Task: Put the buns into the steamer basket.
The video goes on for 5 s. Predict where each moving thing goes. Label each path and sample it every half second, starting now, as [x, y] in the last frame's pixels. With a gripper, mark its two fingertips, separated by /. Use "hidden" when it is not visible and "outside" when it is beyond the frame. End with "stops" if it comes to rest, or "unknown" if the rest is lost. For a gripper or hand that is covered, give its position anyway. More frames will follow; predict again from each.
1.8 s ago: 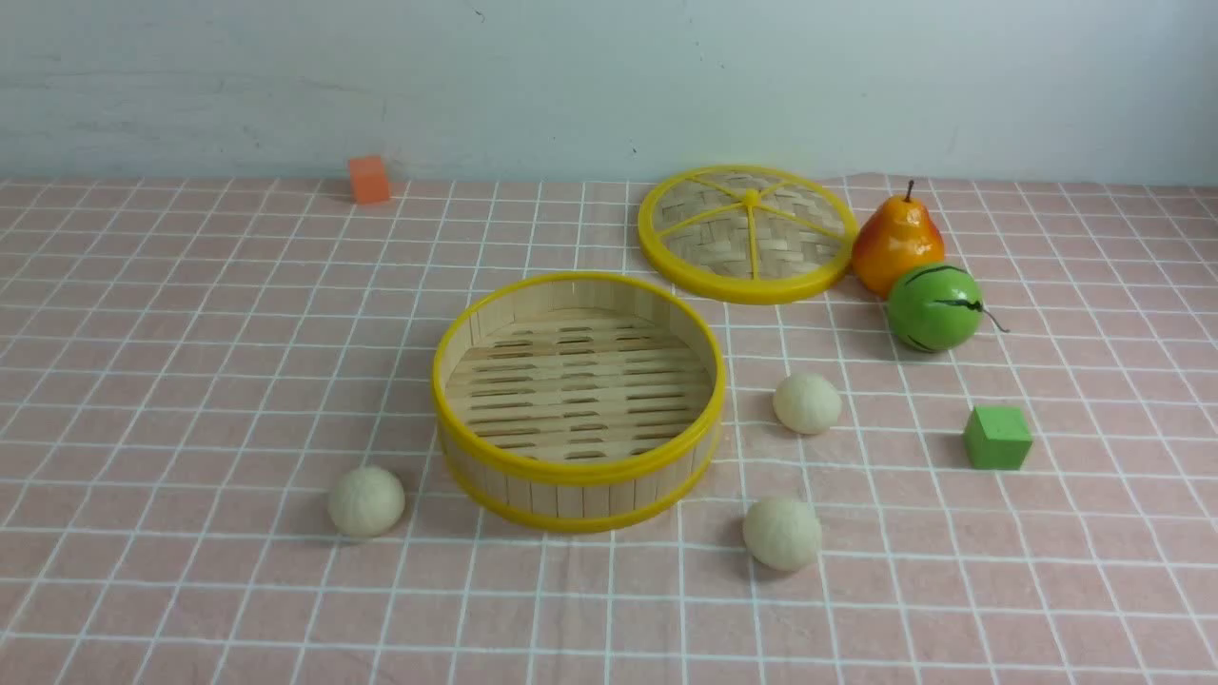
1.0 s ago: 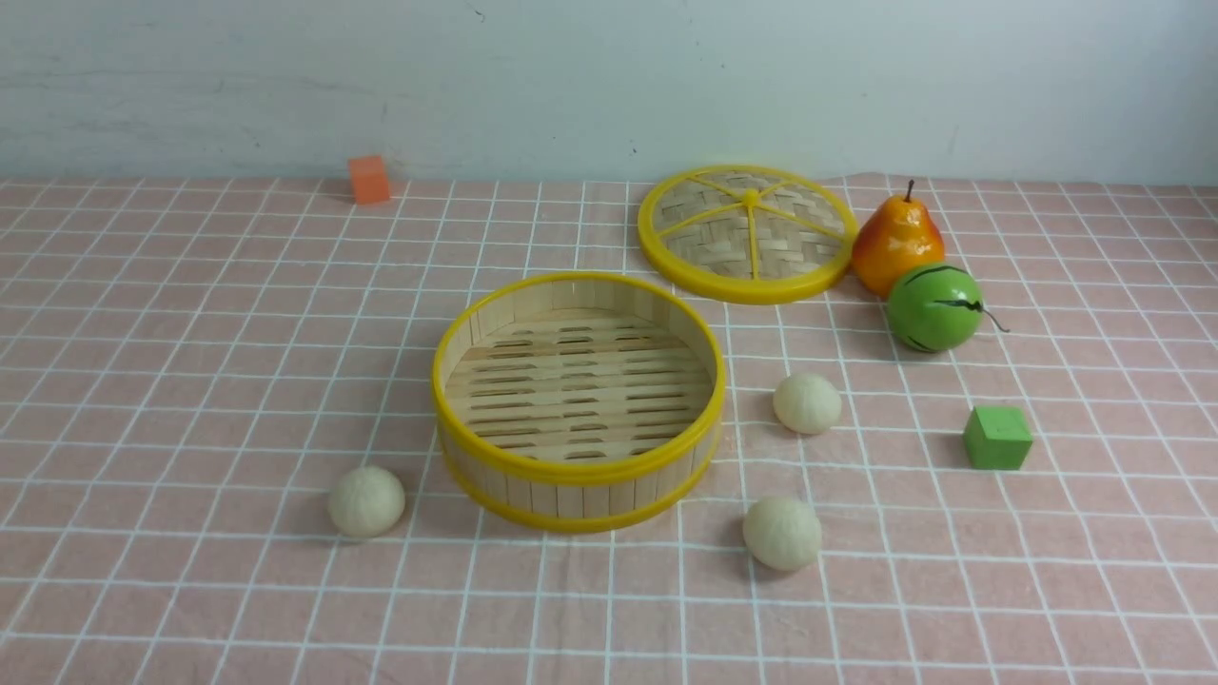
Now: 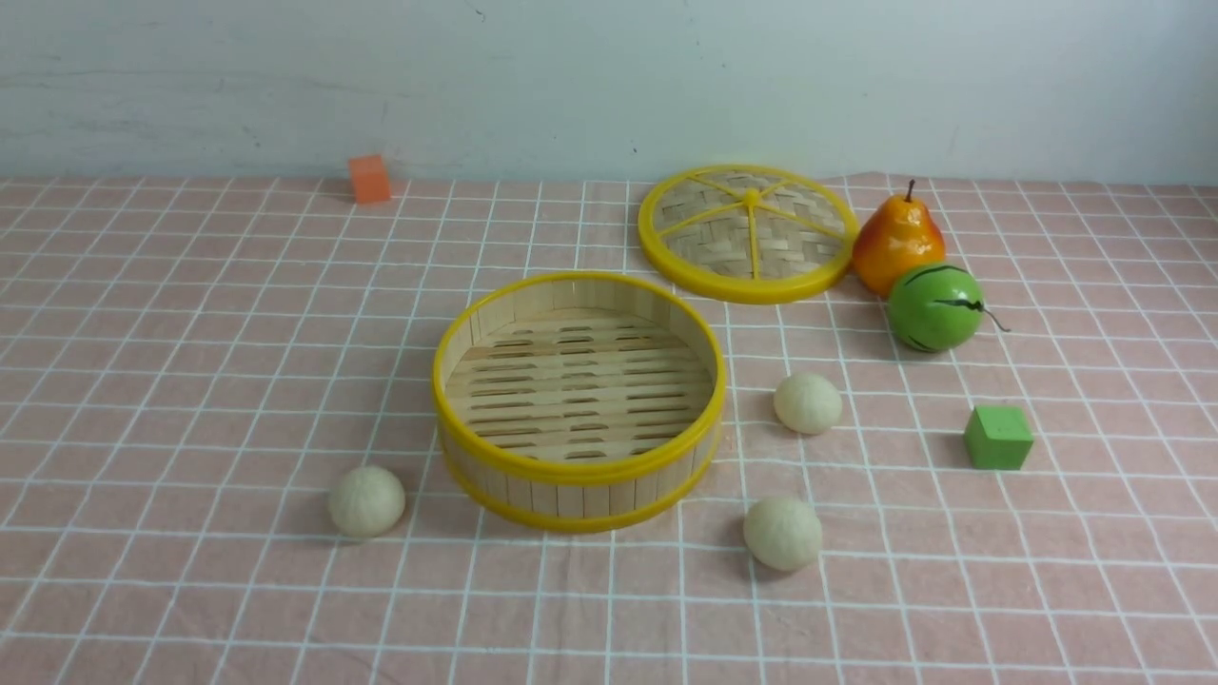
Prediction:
white bun: [365, 500] [365, 500] [365, 500] [365, 504] [428, 425] [481, 388] [482, 401] stops
white bun: [782, 533] [782, 533] [782, 533] [782, 533] [782, 533] [782, 533] [782, 533] [796, 510] [677, 441] [594, 407] [596, 409]
robot's left gripper: outside outside/[8, 249] [309, 449]/[343, 449] [337, 482]/[375, 481] [415, 279]/[416, 279] [479, 381]/[494, 381] [403, 190]/[456, 187] [91, 381]/[91, 381] outside outside [22, 662]/[22, 662]
robot's right gripper: outside outside [1100, 683]/[1102, 683] [1066, 668]/[1068, 668] [1051, 647]/[1055, 646] [1027, 642]/[1041, 637] [810, 495]/[846, 476] [763, 532]/[791, 517] [658, 327]/[660, 324] [576, 412]/[616, 364] [779, 368]/[833, 337]

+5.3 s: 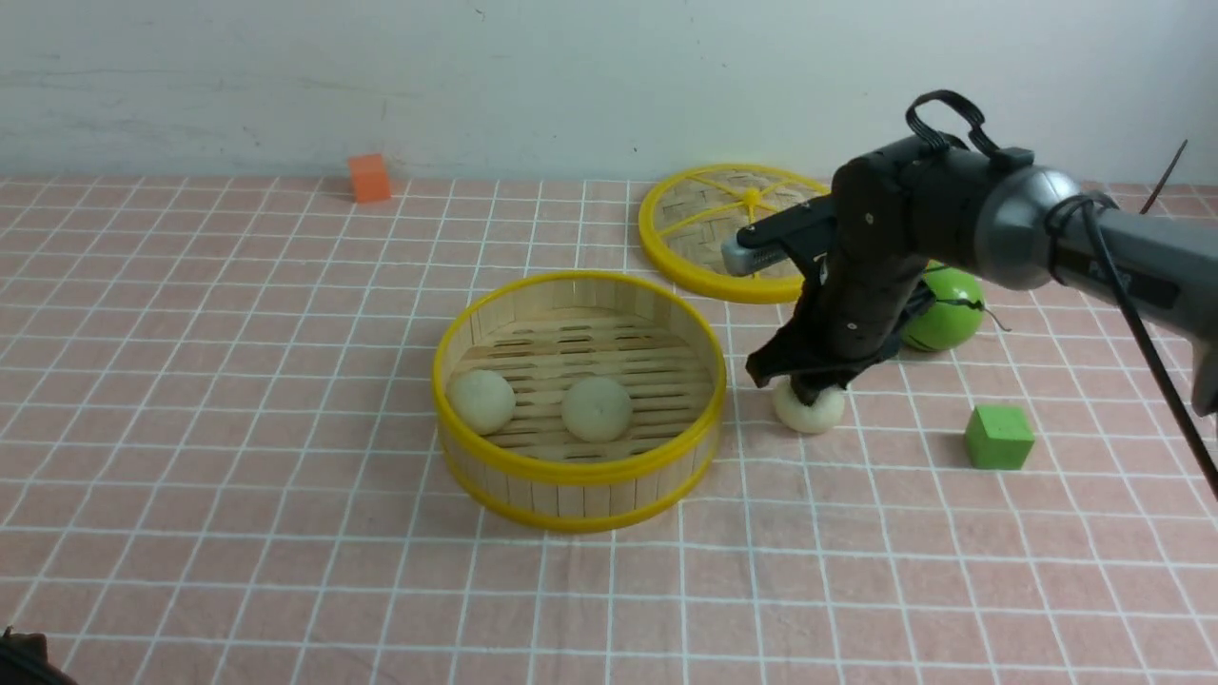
white bun: [809, 401] [718, 244] [634, 331] stops
robot's left gripper: [21, 661]/[21, 661] [25, 645]/[25, 645] [25, 640]/[28, 640] [24, 639]/[29, 640] [22, 639]/[31, 640] [21, 639]/[32, 640] [19, 641]/[32, 642] [14, 648]/[32, 649] [12, 649]/[34, 650] outside outside
robot's right gripper: [800, 392]/[833, 377] [724, 225]/[726, 224] [609, 337]/[644, 314] [770, 8]/outside [996, 353]/[998, 353] outside outside outside stops

